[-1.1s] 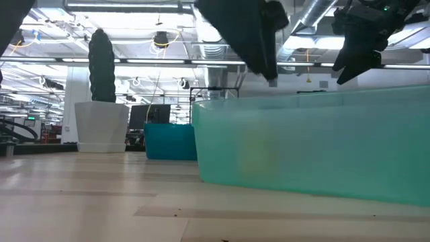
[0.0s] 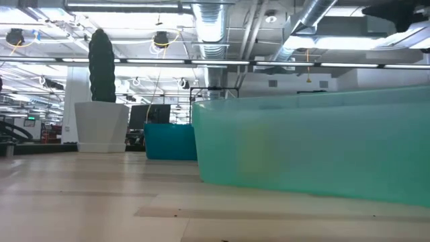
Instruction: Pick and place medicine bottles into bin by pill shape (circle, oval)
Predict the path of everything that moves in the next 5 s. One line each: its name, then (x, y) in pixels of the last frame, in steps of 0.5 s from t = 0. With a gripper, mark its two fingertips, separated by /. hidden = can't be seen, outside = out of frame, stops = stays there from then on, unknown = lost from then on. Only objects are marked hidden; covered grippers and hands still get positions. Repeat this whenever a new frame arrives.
robot's left gripper: outside (119, 27)/(115, 7) (108, 53)/(103, 34) (108, 76)/(104, 58) (111, 79)/(109, 63) (113, 65)/(105, 53) (113, 60)/(102, 48) stops
robot's right gripper: outside/(362, 13) (349, 25)/(341, 54) (346, 48)/(337, 77) (343, 59)/(336, 87) (343, 60)/(336, 88) (354, 53)/(335, 75) (348, 58)/(330, 77) stops

